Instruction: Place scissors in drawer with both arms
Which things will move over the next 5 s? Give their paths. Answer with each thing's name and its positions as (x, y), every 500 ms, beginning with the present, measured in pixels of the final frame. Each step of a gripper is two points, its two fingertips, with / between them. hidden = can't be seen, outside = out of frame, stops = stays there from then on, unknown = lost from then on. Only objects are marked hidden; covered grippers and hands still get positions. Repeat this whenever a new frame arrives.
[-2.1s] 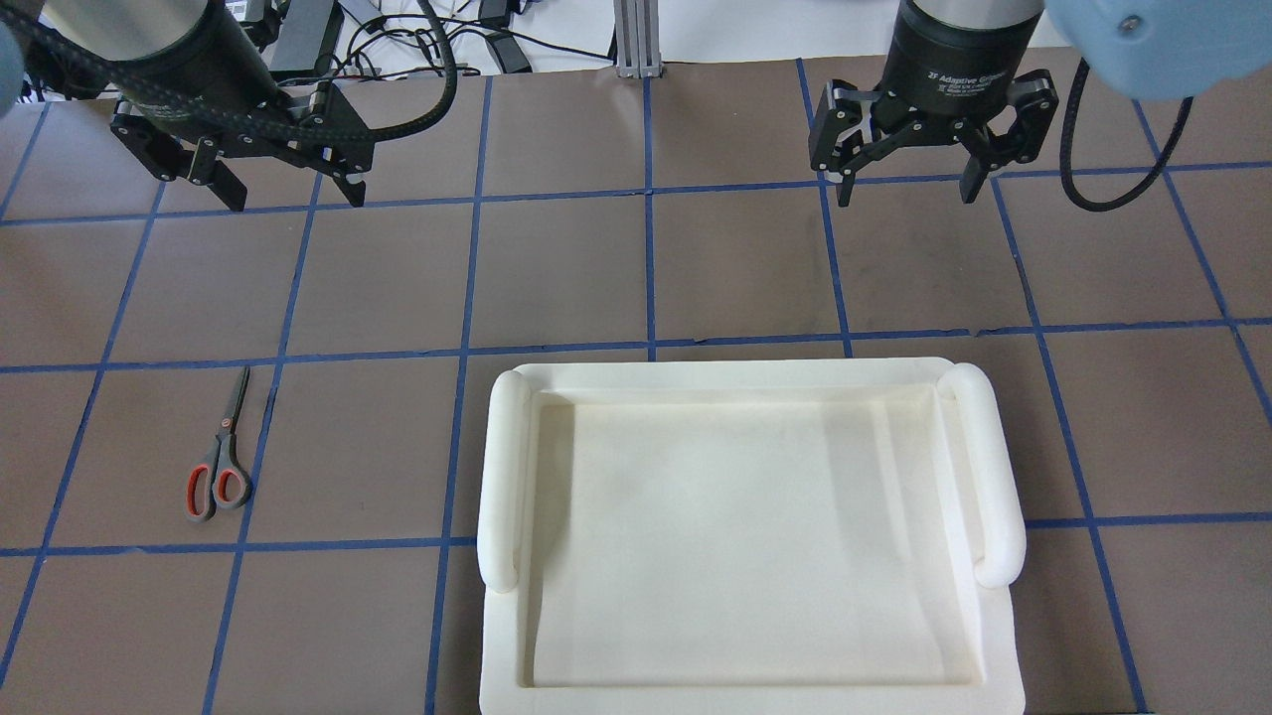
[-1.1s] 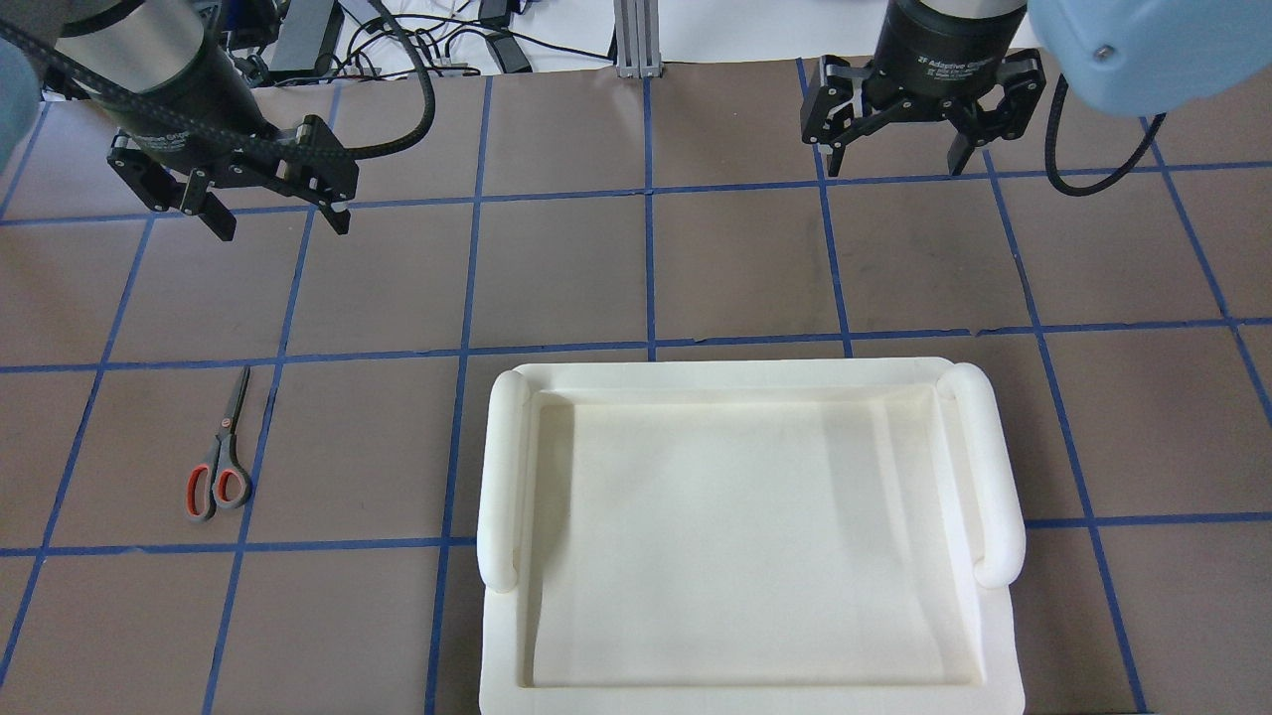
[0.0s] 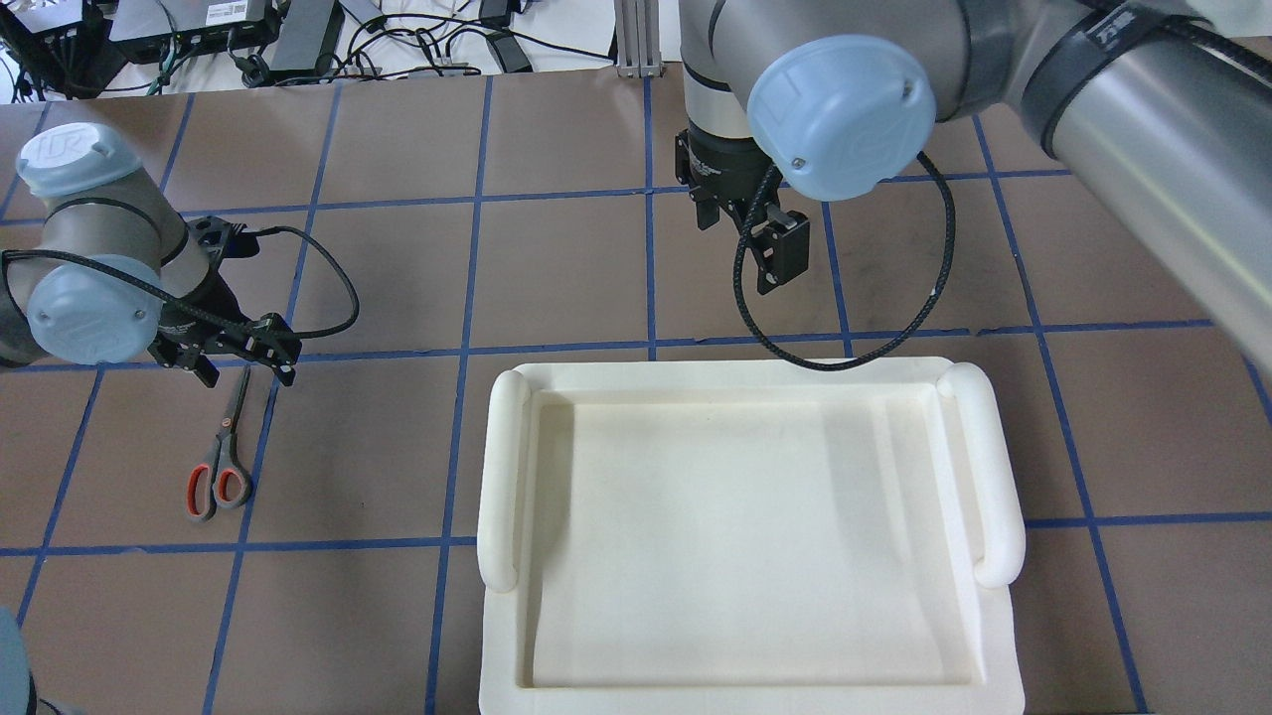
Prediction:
grey and orange scissors: (221, 451) (221, 451) (221, 451) (221, 451) (221, 451) (221, 451) (221, 451) (220, 451) (213, 442) (198, 414) (180, 372)
robot's left gripper: (218, 383)/(289, 381) (206, 406)/(273, 404) (199, 418)/(266, 417) (202, 424)/(266, 422) (205, 426)/(268, 424) (205, 431)/(257, 429) (211, 433)/(249, 431) (221, 435)/(241, 434) (218, 430)/(236, 429) (192, 390)/(211, 390) (182, 342)/(201, 347)
robot's right gripper: (713, 228)/(768, 286) (683, 262)/(717, 324) (678, 289)/(704, 347) (685, 313)/(708, 369) (697, 340)/(717, 394) (700, 349)/(719, 402) (699, 350)/(718, 403) (700, 354)/(720, 405) (699, 361)/(719, 411) (689, 337)/(711, 389) (681, 316)/(705, 370)

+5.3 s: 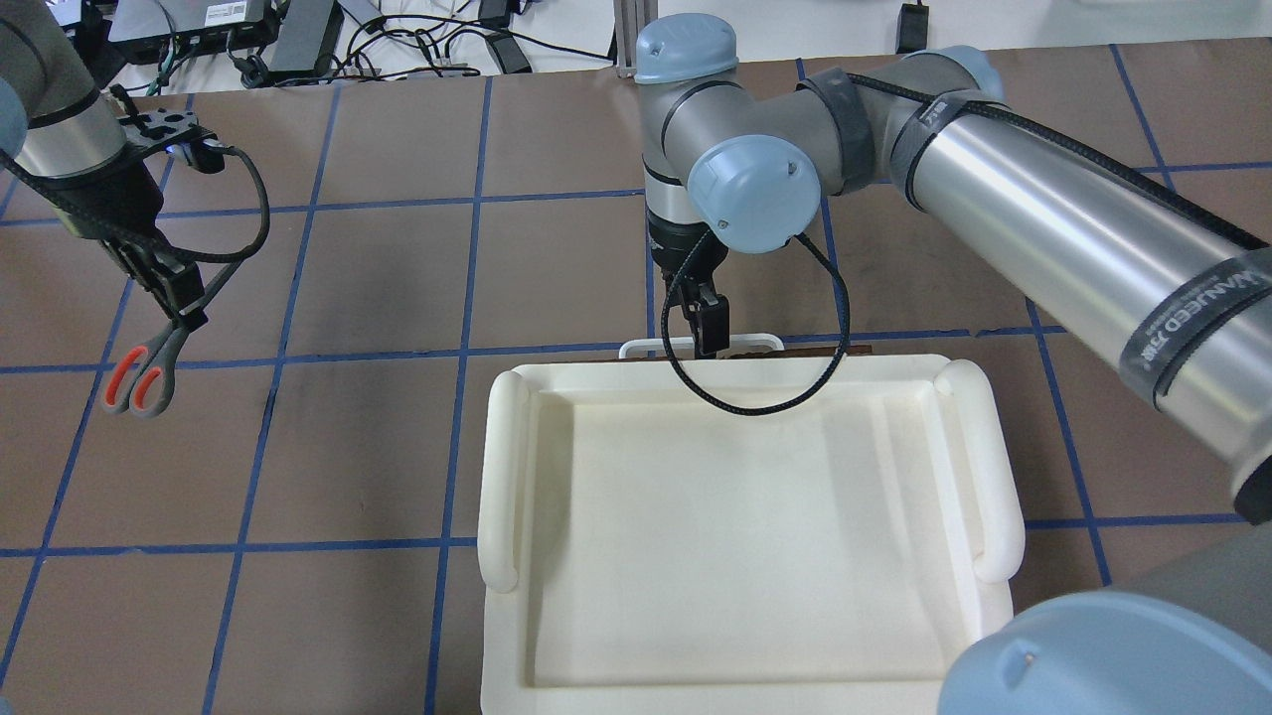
grey and orange scissors: (167, 344) (172, 320) (229, 270) (284, 282) (311, 302) (321, 309) (322, 312) (324, 308) (326, 279) (326, 273) (312, 262)
wooden drawer with white handle: (706, 435) (704, 415) (704, 391) (705, 374) (708, 361) (709, 348) (708, 339) stops
robot's left gripper: (185, 318)/(199, 327) (187, 290)/(202, 301) (233, 237)/(256, 243) (277, 247)/(305, 246) (303, 270)/(331, 266) (311, 274)/(340, 271) (312, 277)/(341, 273) (313, 272)/(342, 269) (313, 239)/(341, 236) (315, 234)/(343, 231) (322, 232)/(345, 238)
robot's right gripper: (680, 306)/(706, 360) (678, 286)/(705, 338) (677, 263)/(705, 316) (675, 248)/(704, 299) (681, 238)/(710, 288) (680, 227)/(710, 276) (677, 218)/(707, 268) (677, 213)/(708, 262) (678, 206)/(709, 256) (679, 190)/(712, 244) (695, 150)/(756, 202)

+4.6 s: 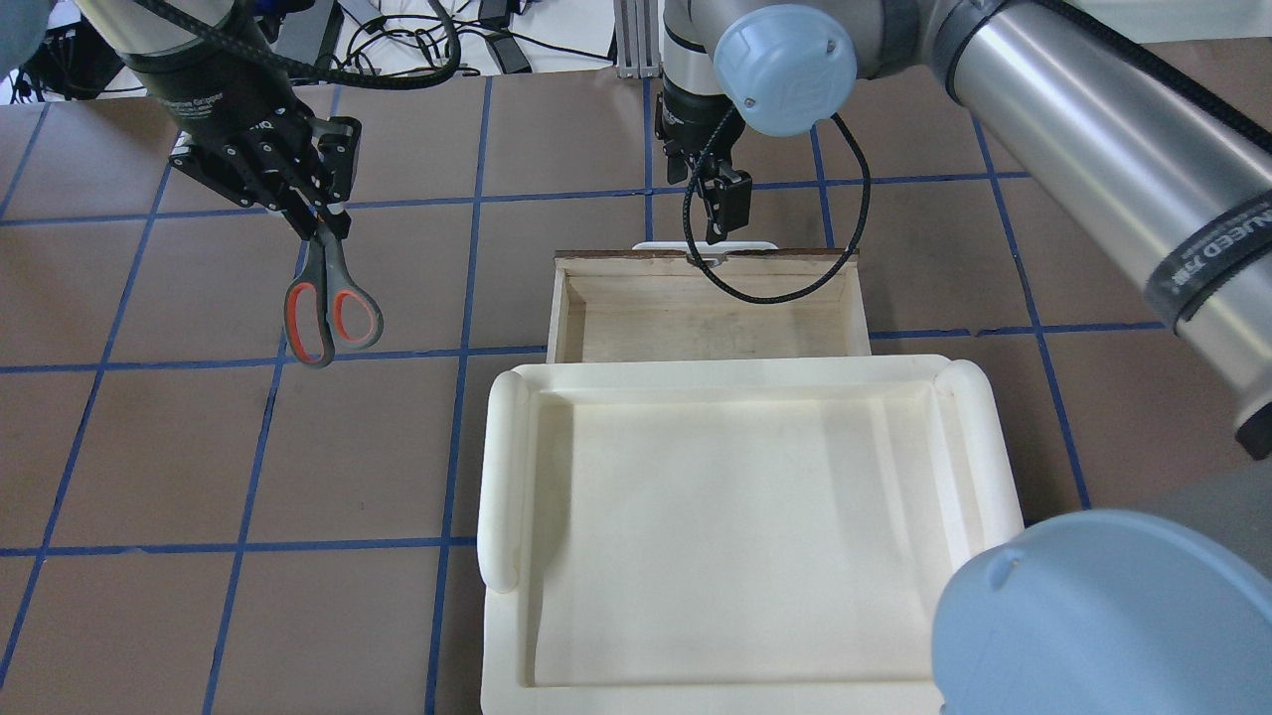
grey and orange scissors: (326, 272) (307, 258) (327, 242) (404, 231) (507, 258) (608, 294) (663, 315) (686, 329) (690, 344) (691, 358) (690, 363)
robot's left gripper: (317, 234)/(345, 233) (321, 230)/(341, 241) (341, 219)/(349, 239) (426, 213)/(427, 235) (541, 234)/(540, 255) (641, 277)/(640, 298) (684, 299)/(684, 319) (702, 320)/(702, 340) (704, 331)/(704, 350) (707, 324)/(712, 368) (707, 293)/(717, 362)
robot's right gripper: (681, 181)/(718, 237) (711, 141)/(784, 187) (788, 130)/(887, 151) (828, 146)/(935, 157) (834, 149)/(942, 149) (858, 141)/(966, 138) (874, 135)/(983, 133) (884, 134)/(992, 131) (886, 136)/(995, 134) (886, 147)/(994, 145) (885, 158)/(994, 156)

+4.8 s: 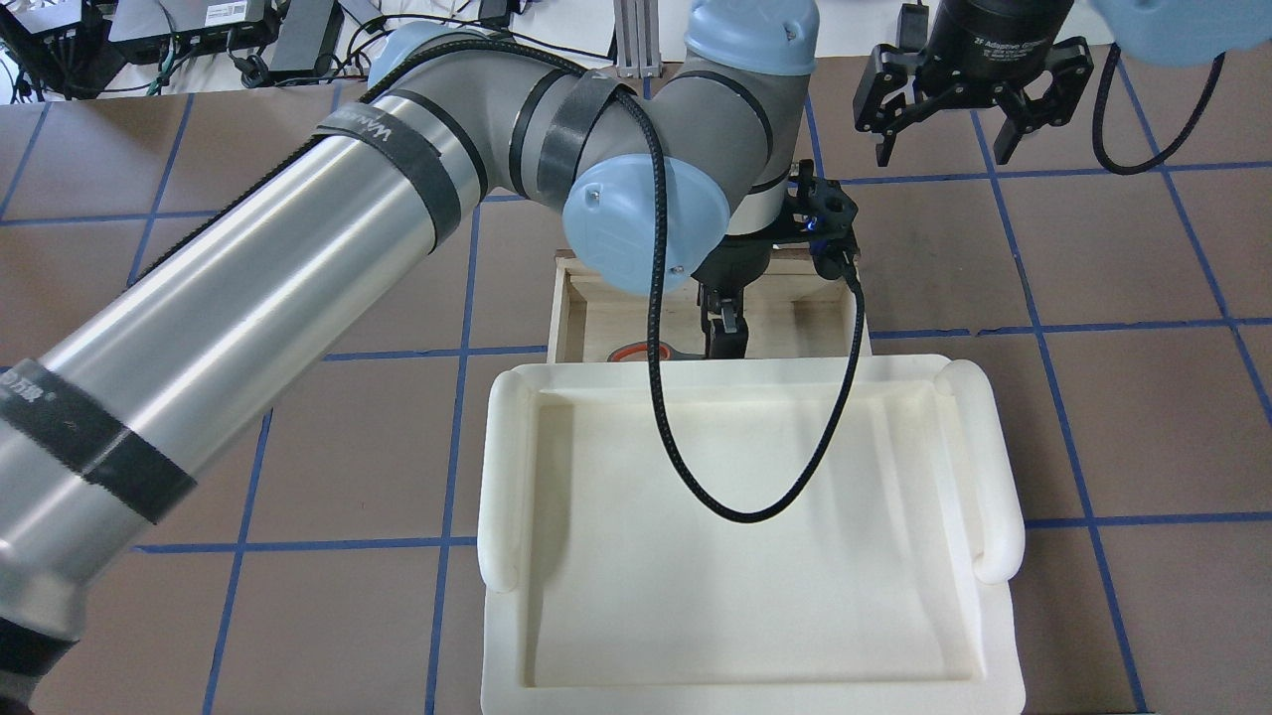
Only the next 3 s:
robot's left gripper: (707, 309)/(716, 375) (688, 238)/(710, 311) (576, 142)/(643, 210) (416, 152)/(508, 194) (291, 192)/(399, 208) (252, 196)/(364, 197) (243, 196)/(355, 193)
robot's right gripper: (886, 156)/(994, 154) (871, 158)/(979, 159) (846, 156)/(952, 162) (846, 162)/(951, 168) (849, 176)/(954, 181) stops

